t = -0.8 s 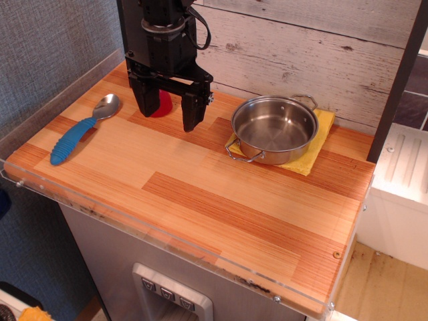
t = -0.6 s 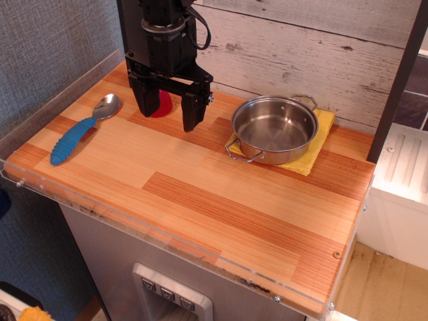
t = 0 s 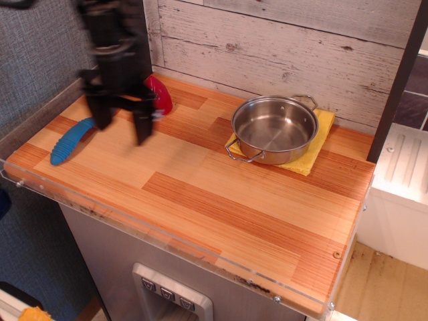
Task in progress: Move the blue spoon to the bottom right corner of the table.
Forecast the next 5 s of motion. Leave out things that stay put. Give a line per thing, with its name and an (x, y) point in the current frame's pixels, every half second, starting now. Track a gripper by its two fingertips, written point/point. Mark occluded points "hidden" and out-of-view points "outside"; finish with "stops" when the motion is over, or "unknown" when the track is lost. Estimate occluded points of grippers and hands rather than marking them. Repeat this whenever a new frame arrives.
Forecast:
blue-handled spoon: (83, 129) (83, 129) (83, 129) (84, 130) (85, 119) (152, 127) (218, 155) (273, 183) (304, 206) (301, 212) (300, 213)
black robot gripper: (102, 129)/(141, 144) (50, 140)/(87, 153) (54, 144)/(88, 155) (60, 144)/(84, 152) (61, 133)/(86, 141) (128, 142)/(152, 150) (192, 171)/(218, 180) (245, 201)/(273, 212) (276, 224)/(305, 237) (265, 215)/(303, 231) (247, 191)/(302, 211)

